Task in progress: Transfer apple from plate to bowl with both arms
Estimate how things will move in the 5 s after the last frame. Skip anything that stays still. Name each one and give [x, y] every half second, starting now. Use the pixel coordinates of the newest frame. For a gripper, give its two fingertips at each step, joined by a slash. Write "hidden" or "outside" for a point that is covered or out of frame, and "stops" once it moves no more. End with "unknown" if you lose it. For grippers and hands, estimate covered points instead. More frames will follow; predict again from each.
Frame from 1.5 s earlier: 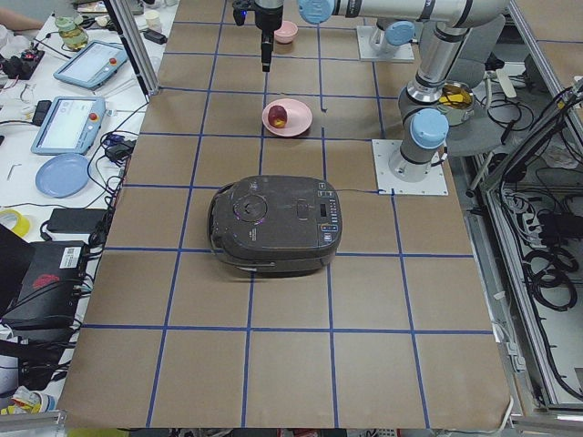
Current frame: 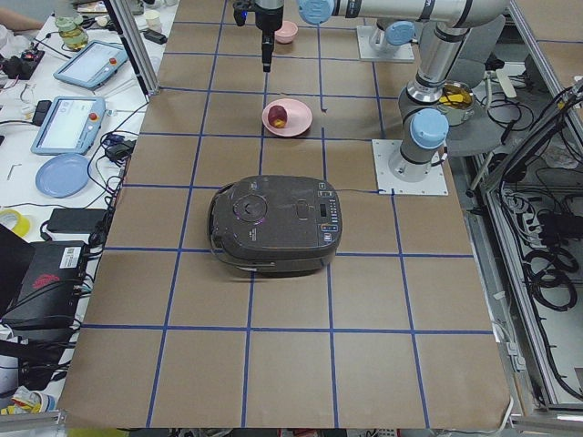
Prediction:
red apple: [278, 117] [278, 117] [278, 117] [278, 117] [279, 118] [280, 119] [281, 118] [281, 117] [281, 117] [278, 105] [276, 92]
small pink bowl: [284, 32] [284, 32] [284, 32] [284, 32] [284, 32] [284, 32] [286, 31] [283, 35] [276, 42] [280, 51] [284, 60]
left gripper: [267, 72]/[267, 66] [266, 73]/[266, 67] [263, 83]/[263, 77] [259, 95]/[260, 87] [264, 109]/[265, 99] [270, 123]/[270, 111] [274, 125]/[274, 114] [276, 125]/[276, 113] [279, 126]/[278, 114] [277, 113]/[276, 101] [275, 100]/[275, 88]
right gripper: outside outside outside outside outside [285, 25]/[284, 20] [286, 26]/[285, 21] [283, 31]/[283, 26] [277, 38]/[277, 33] [280, 46]/[280, 41] [284, 54]/[284, 48]

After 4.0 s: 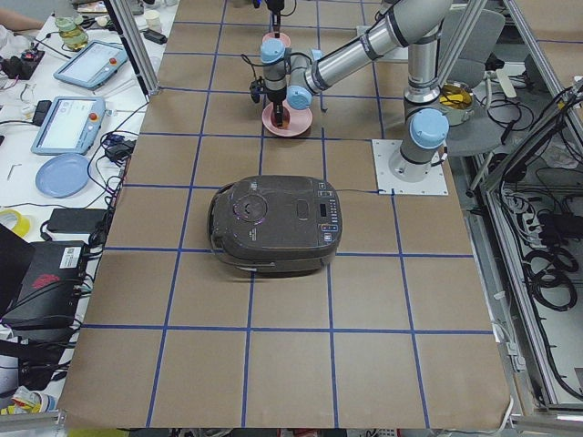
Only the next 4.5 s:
red apple: [281, 117] [278, 104] [276, 92] [276, 79] [283, 63] [286, 59] [287, 63] stops
small pink bowl: [276, 43] [280, 52] [284, 61] [287, 67] stops
left gripper: [279, 126]/[278, 114] [277, 112]/[276, 101] [275, 99]/[275, 88] [275, 85]/[275, 74] [284, 69]/[283, 59] [289, 64]/[288, 54] [290, 68]/[290, 58] [287, 67]/[287, 56] [282, 66]/[282, 55] [272, 66]/[273, 56]
right gripper: [277, 38]/[277, 34] [281, 46]/[281, 41] [284, 54]/[284, 49] [287, 60]/[287, 55] outside outside outside outside outside outside

